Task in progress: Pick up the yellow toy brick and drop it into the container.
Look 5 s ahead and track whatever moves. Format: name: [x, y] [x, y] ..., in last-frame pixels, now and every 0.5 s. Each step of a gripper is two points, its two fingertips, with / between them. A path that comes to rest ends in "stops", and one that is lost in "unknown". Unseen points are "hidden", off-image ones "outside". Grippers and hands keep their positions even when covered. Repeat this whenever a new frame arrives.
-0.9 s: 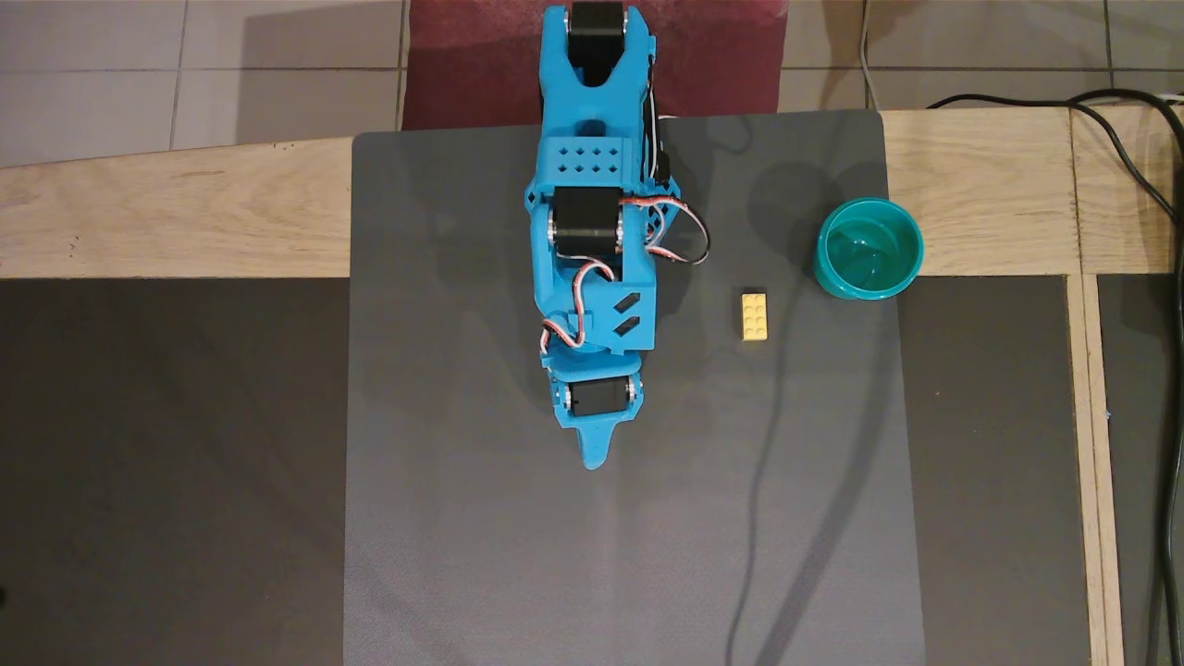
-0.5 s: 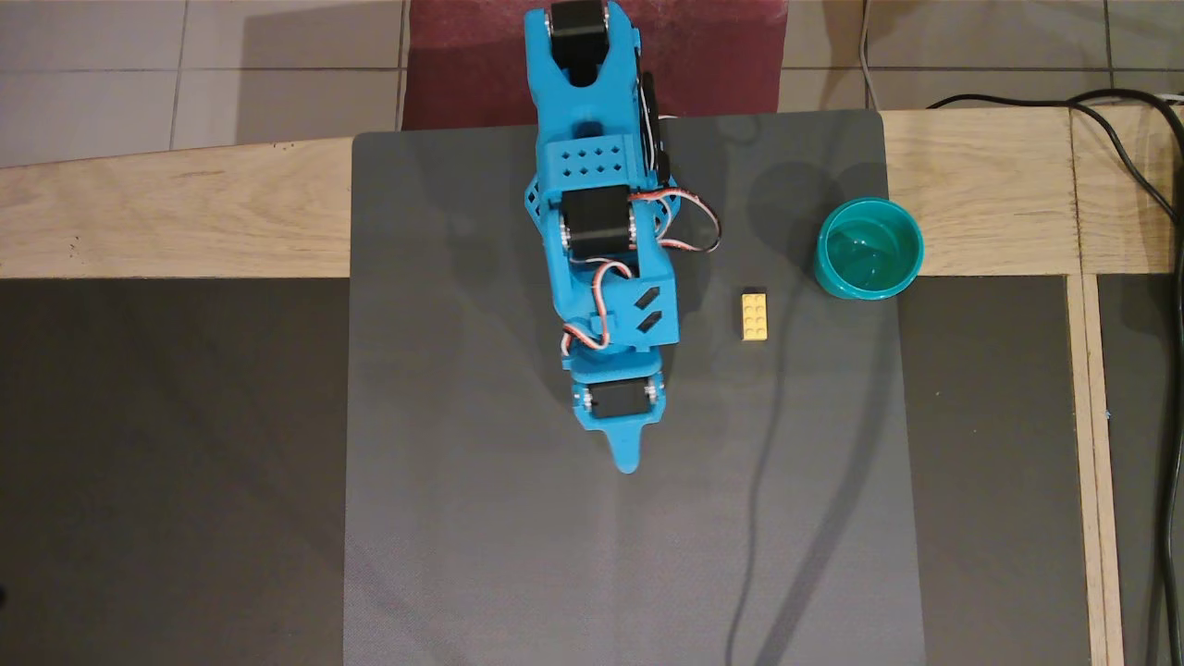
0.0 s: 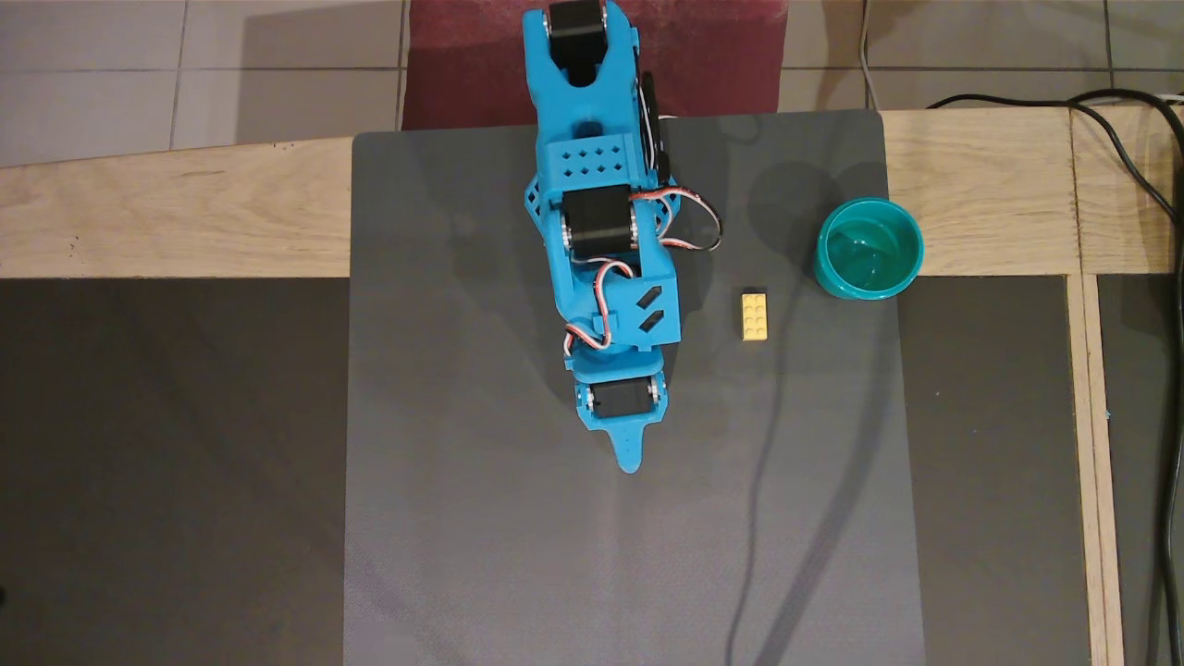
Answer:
blue robot gripper: [629, 466]/[629, 472] [629, 466]/[629, 472] [702, 407]/[706, 412] [747, 354]/[755, 357] [750, 309]/[759, 310] [750, 286]/[763, 284] [740, 299]/[782, 298] [747, 281]/[820, 272] [746, 292]/[827, 276] [731, 311]/[803, 296] [724, 319]/[776, 309]

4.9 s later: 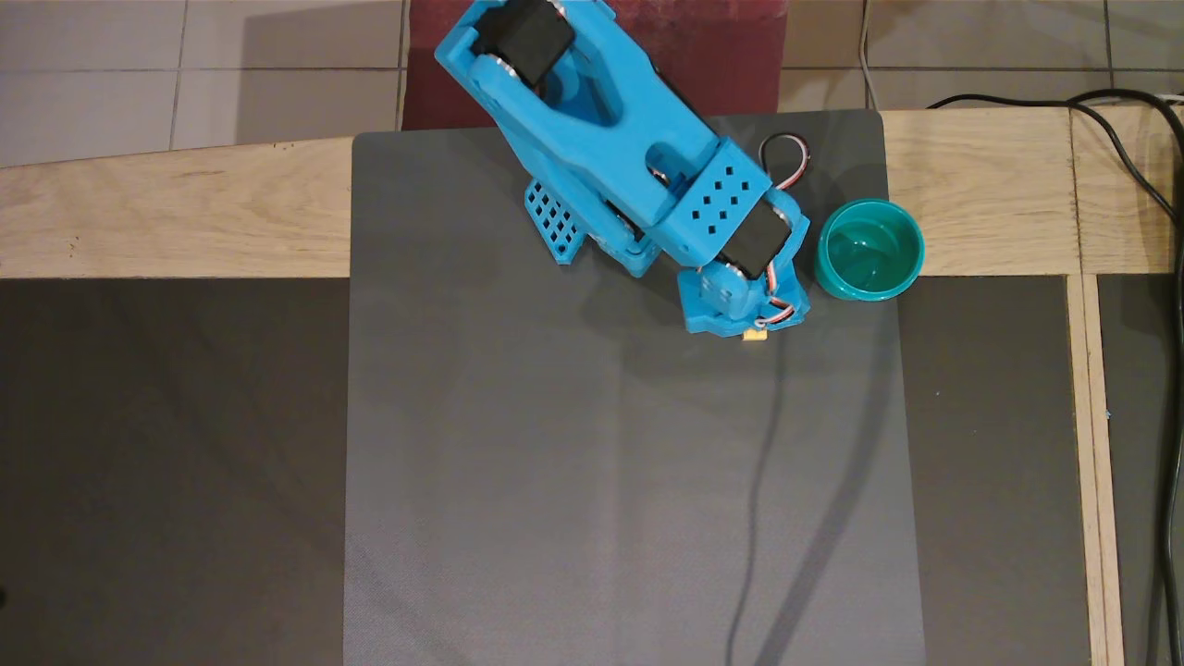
yellow toy brick: [755, 316] [740, 320] [764, 346] [818, 276] [870, 233] [899, 233] hidden hidden hidden hidden [853, 263]
blue robot gripper: [723, 318]/[781, 307] [725, 320]/[755, 314] [749, 342]/[779, 337] [803, 276]/[832, 266] [853, 235]/[884, 222] [882, 233]/[916, 222] [871, 295]/[894, 291] [844, 350]/[858, 352] [755, 379]/[764, 382] [665, 408]/[669, 412] [594, 431]/[594, 437]

